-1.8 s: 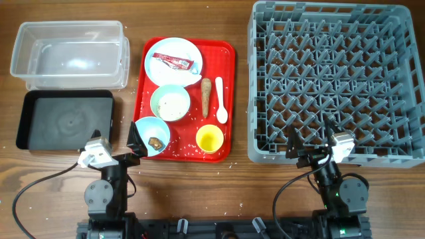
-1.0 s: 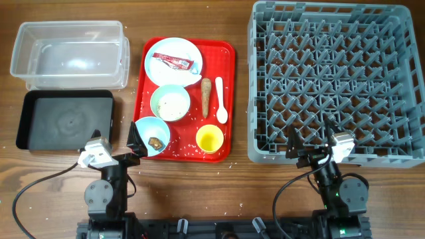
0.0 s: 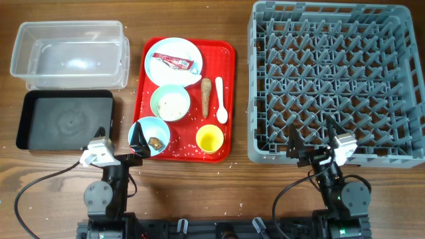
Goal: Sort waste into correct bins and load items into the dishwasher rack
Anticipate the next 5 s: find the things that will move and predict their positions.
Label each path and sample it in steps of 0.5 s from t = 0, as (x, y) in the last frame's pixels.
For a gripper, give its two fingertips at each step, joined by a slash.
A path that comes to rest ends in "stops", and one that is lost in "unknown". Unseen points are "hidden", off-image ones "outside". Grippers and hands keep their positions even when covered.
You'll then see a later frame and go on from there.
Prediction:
robot's left gripper: (103, 127)/(137, 123) (105, 127)/(139, 123) (103, 126)/(137, 122) (93, 97)/(130, 90) (104, 79)/(140, 72) (113, 74)/(147, 68) (172, 90)/(191, 88) (182, 98)/(194, 98) (191, 100)/(195, 100) (191, 102)/(191, 102) (192, 105)/(192, 105)
robot's right gripper: (292, 124)/(326, 117) (290, 125)/(325, 115) (287, 121)/(325, 108) (289, 120)/(327, 104) (291, 108)/(329, 94) (287, 113)/(322, 105) (287, 112)/(322, 105) (284, 113)/(318, 107) (283, 113)/(316, 107) (283, 113)/(316, 107) (283, 110)/(317, 103)

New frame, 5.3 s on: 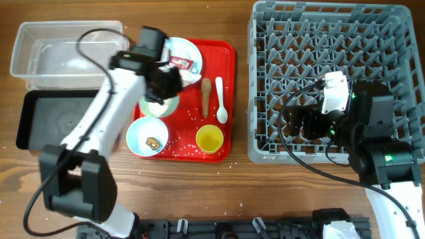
green bowl: (159, 100) (109, 107) (80, 103) (72, 93) (86, 91) (132, 97) (177, 103) stops
light blue bowl: (147, 136) (147, 136) (147, 136) (147, 136) (147, 136) (147, 136) (147, 136) (147, 137) (108, 114) (89, 106) (87, 100)
brown food scrap: (153, 143) (153, 143) (153, 143) (153, 143) (153, 143) (153, 143) (153, 143) (153, 144) (104, 119) hidden (90, 119)
white rice: (158, 105) (105, 111) (77, 120) (75, 124) stops
robot's left gripper: (180, 92)/(180, 91) (125, 91)/(125, 91) (76, 89)/(76, 89) (58, 81)/(57, 81) (92, 67)/(92, 67) (196, 102)/(198, 102) (154, 122)/(172, 121) (167, 138)/(167, 138) (124, 99)/(124, 99) (81, 92)/(81, 92) (75, 87)/(75, 87)

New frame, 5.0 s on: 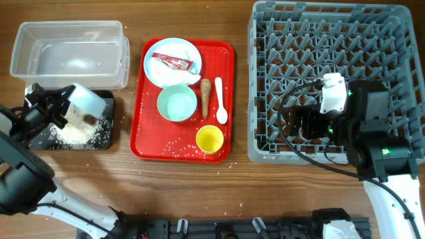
light blue bowl: (87, 100) (94, 94) (121, 116) (148, 138) (151, 139) (155, 137) stops
yellow cup: (210, 139) (210, 139) (210, 139) (210, 139) (210, 139) (210, 139) (212, 133) (218, 107) (223, 90) (223, 86) (229, 81)
robot's left gripper: (75, 87)/(75, 87) (93, 81)/(93, 81) (144, 107)/(144, 107) (169, 133)/(169, 133) (167, 136)/(177, 135) (183, 124)/(199, 126) (200, 136)/(201, 136) (211, 99)/(211, 99) (215, 95)/(215, 95) (215, 93)/(215, 93) (214, 94)/(215, 90)
robot's right gripper: (283, 111)/(316, 107) (283, 111)/(316, 108) (283, 111)/(316, 107) (283, 110)/(316, 107) (283, 110)/(316, 106) (283, 108)/(316, 104) (276, 106)/(306, 103) (255, 89)/(275, 77) (236, 101)/(241, 80) (228, 98)/(231, 82) (241, 87)/(245, 75)

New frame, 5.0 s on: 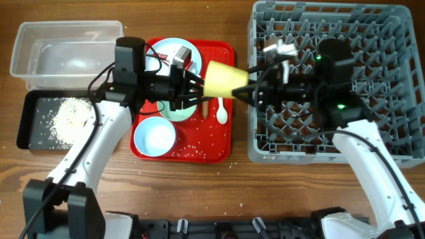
yellow cup: (225, 80) (287, 86) (294, 128) (290, 135) stops
crumpled white napkin: (170, 70) (170, 70) (170, 70) (170, 70) (171, 71) (175, 72) (178, 74) (168, 59) (154, 42) hidden (95, 56)
robot's left gripper: (214, 94)/(215, 90) (209, 84)/(212, 81) (173, 87)/(181, 84) (170, 87)/(179, 84) (164, 86)/(179, 84) (159, 61)/(189, 54) (170, 71)/(191, 66) (178, 63)/(178, 63) (140, 31)/(140, 31) (84, 31)/(84, 31) (74, 47)/(95, 30)
robot's right gripper: (236, 90)/(239, 77) (290, 88)/(306, 91) (289, 125)/(310, 129) (281, 125)/(311, 132) (259, 73)/(292, 75) (260, 84)/(296, 86) (261, 87)/(297, 88) (261, 87)/(297, 88) (260, 84)/(296, 83) (259, 81)/(295, 80) (259, 80)/(295, 79)

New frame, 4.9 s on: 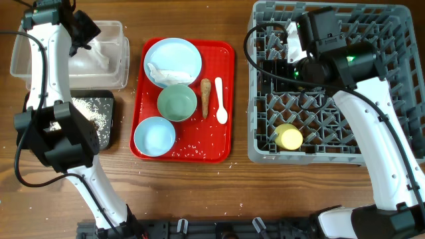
green bowl: (177, 103) (177, 103) (177, 103) (177, 103) (177, 103) (177, 103) (177, 103) (177, 103) (177, 103) (172, 103) (168, 103)
carrot: (206, 97) (206, 97) (206, 97) (206, 97) (206, 97) (206, 97) (206, 97) (206, 97) (206, 97) (205, 97) (198, 93)
twisted white tissue: (169, 75) (169, 75) (169, 75) (170, 75) (165, 64) (121, 28) (107, 47) (102, 54) stops
robot's left gripper: (77, 45)/(94, 32) (103, 41)/(126, 30) (151, 67)/(179, 63) (159, 74)/(183, 71) (169, 67)/(169, 67) (90, 23)/(92, 22) (75, 46)/(103, 29) (141, 59)/(170, 53) (201, 86)/(224, 91) (201, 89)/(216, 91) (205, 93)/(209, 94)
robot's right gripper: (259, 80)/(295, 79) (258, 79)/(294, 77) (259, 79)/(294, 77) (259, 79)/(294, 77) (259, 79)/(294, 77) (258, 78)/(294, 76) (258, 77)/(294, 76) (253, 73)/(288, 71) (260, 74)/(296, 75) (261, 78)/(297, 79) (261, 78)/(297, 79)

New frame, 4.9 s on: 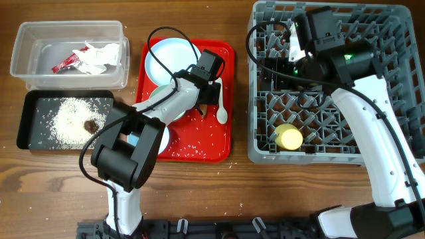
green bowl: (168, 103) (168, 103) (168, 103) (168, 103) (168, 103) (168, 103) (168, 103) (175, 96) (210, 61) (290, 13) (304, 18)
carrot: (205, 97) (170, 75) (81, 118) (86, 103) stops
robot's left gripper: (204, 93)/(209, 94) (161, 66)/(167, 65) (75, 120)/(76, 115) (75, 120)/(82, 101) (110, 91)/(129, 75) (179, 104)/(200, 104) (170, 101)/(187, 103) (119, 76)/(135, 67) (77, 86)/(96, 59) stops
robot's right gripper: (261, 78)/(297, 79) (261, 78)/(297, 79) (260, 74)/(296, 76) (250, 67)/(285, 68) (184, 85)/(212, 84) (220, 77)/(249, 82) (215, 77)/(245, 81) (181, 101)/(200, 102) (187, 109)/(187, 109) (324, 21)/(324, 21) (320, 14)/(320, 14)

